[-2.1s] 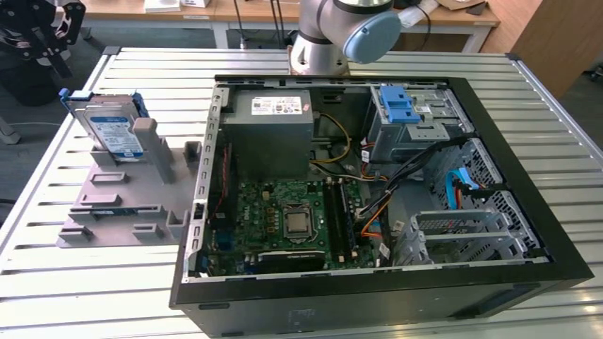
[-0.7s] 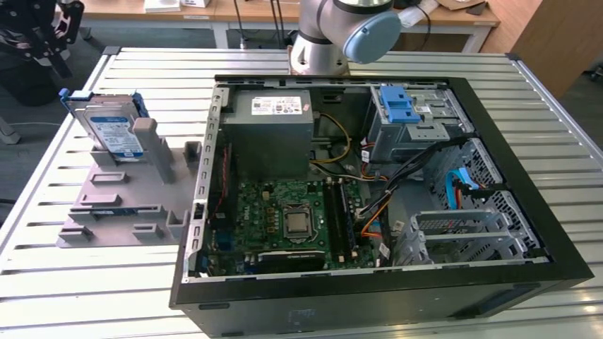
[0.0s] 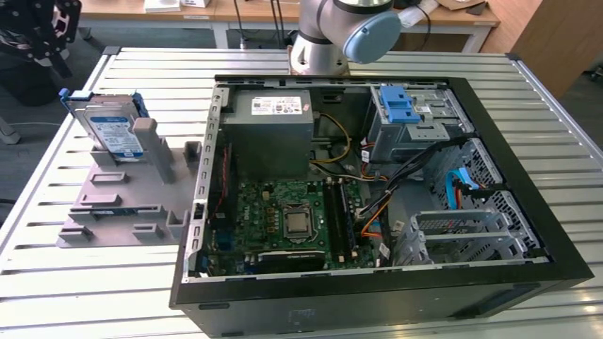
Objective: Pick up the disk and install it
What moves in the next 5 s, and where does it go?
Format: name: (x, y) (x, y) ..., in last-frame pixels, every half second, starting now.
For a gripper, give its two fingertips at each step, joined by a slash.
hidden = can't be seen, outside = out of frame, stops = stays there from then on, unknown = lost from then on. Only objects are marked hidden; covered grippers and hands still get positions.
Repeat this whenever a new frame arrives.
gripper: (65, 75)/(65, 75) (65, 75)/(65, 75) (65, 75)/(64, 76) (65, 76)/(64, 76) (65, 76)/(64, 76) (65, 77)/(64, 77) (65, 78)/(65, 78) (66, 78)/(66, 78) (68, 76)/(64, 81) (71, 73)/(62, 85) (73, 71)/(61, 91)

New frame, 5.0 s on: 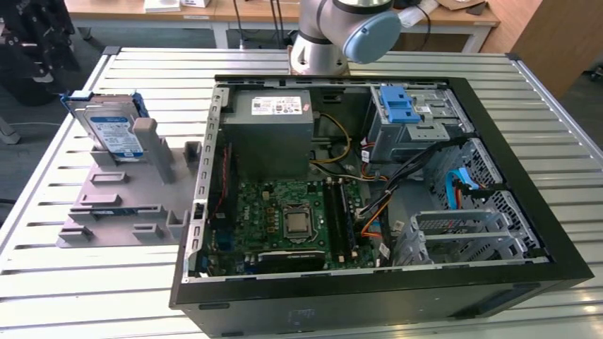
gripper: (73, 71)/(61, 91) (77, 75)/(64, 96) (80, 77)/(68, 98) (81, 77)/(68, 98) (81, 79)/(69, 99) (83, 81)/(71, 101) (86, 83)/(74, 103) (88, 87)/(76, 107) (89, 90)/(77, 111) stops

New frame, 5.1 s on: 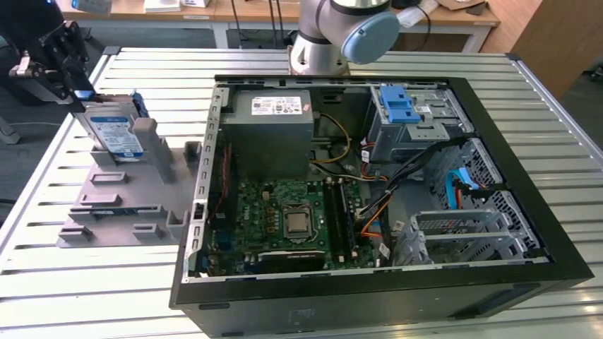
gripper: (89, 94)/(79, 111) (90, 97)/(80, 114) (91, 98)/(82, 115) (92, 100)/(83, 116) (94, 102)/(84, 119) (95, 104)/(85, 121) stops

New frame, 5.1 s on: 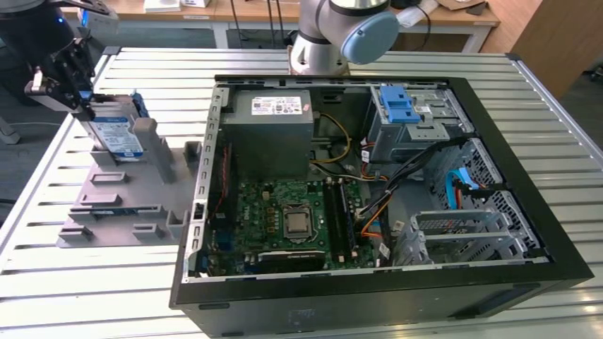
gripper: (94, 108)/(88, 119) (93, 107)/(87, 118) (92, 105)/(86, 116) (91, 104)/(85, 115) (91, 103)/(84, 114) (90, 102)/(84, 113) (90, 102)/(84, 113) (90, 102)/(84, 113) (89, 101)/(83, 112) (88, 99)/(82, 110) (87, 96)/(80, 107)

